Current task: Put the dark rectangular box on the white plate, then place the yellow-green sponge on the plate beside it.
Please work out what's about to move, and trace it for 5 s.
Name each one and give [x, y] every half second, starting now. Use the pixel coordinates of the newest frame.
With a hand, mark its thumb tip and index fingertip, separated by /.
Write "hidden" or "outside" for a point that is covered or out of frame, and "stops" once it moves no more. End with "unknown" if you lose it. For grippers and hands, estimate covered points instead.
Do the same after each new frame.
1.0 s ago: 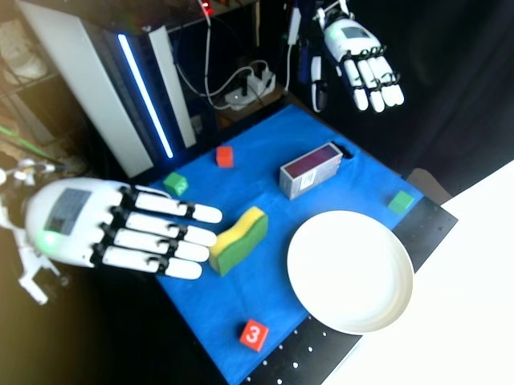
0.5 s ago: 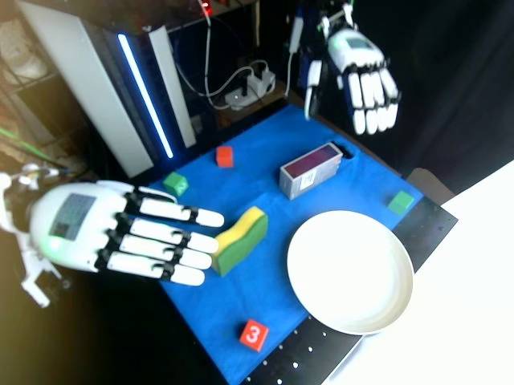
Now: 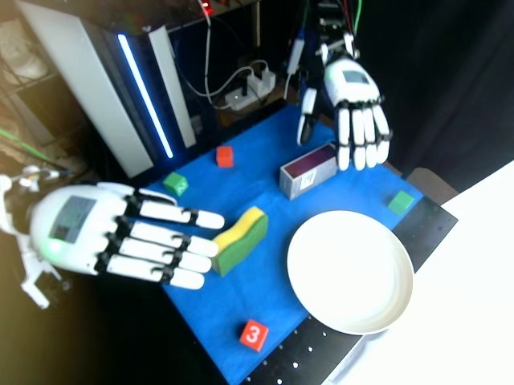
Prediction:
dark rectangular box: [311, 171] [318, 171] [346, 170] [348, 217] [350, 254] [348, 257] [346, 260] stops
yellow-green sponge: [239, 241] [239, 241] [239, 241] [239, 241] [239, 241] [239, 241] [239, 241] [237, 240] [240, 237] [279, 234] [322, 246]
left robot hand: [174, 204]/[223, 222] [174, 204]/[222, 223] [175, 206]/[223, 225] [178, 210]/[225, 230] [182, 213]/[229, 233] [194, 214]/[244, 233] [205, 214]/[259, 233] [219, 218]/[268, 235] [225, 230]/[250, 249] [259, 224]/[292, 243] [301, 240]/[342, 270]
right robot hand: [301, 144]/[344, 168] [308, 155]/[330, 170] [332, 149]/[359, 168] [339, 185]/[377, 217] [343, 208]/[389, 248] [334, 177]/[380, 205] [326, 146]/[372, 163] [320, 120]/[373, 125] [323, 112]/[379, 110] [322, 113]/[377, 110] [319, 113]/[374, 112]

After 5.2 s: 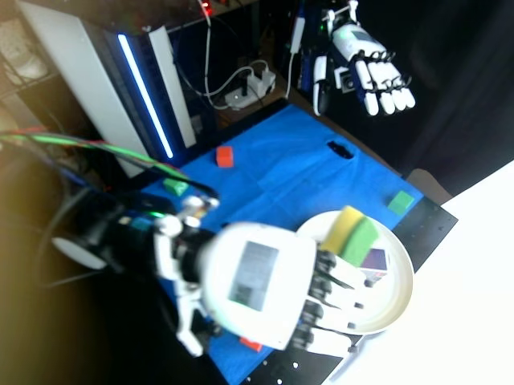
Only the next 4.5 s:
dark rectangular box: [345, 262] [347, 263] [348, 257] [350, 244] stops
yellow-green sponge: [339, 251] [345, 286] [350, 270] [357, 269] [363, 287] stops
left robot hand: [318, 247]/[361, 281] [309, 274]/[365, 319] [320, 262]/[372, 303] [332, 247]/[397, 287] [323, 231]/[410, 276] [286, 212]/[368, 243] [238, 198]/[302, 223] [182, 189]/[221, 211] [139, 189]/[158, 216] [124, 192]/[136, 226]
right robot hand: [318, 114]/[373, 113] [313, 116]/[365, 120] [312, 117]/[364, 121] [310, 117]/[363, 122] [309, 116]/[362, 121] [307, 113]/[363, 116] [306, 106]/[364, 105] [304, 97]/[364, 91] [302, 89]/[363, 81] [303, 85]/[365, 77]

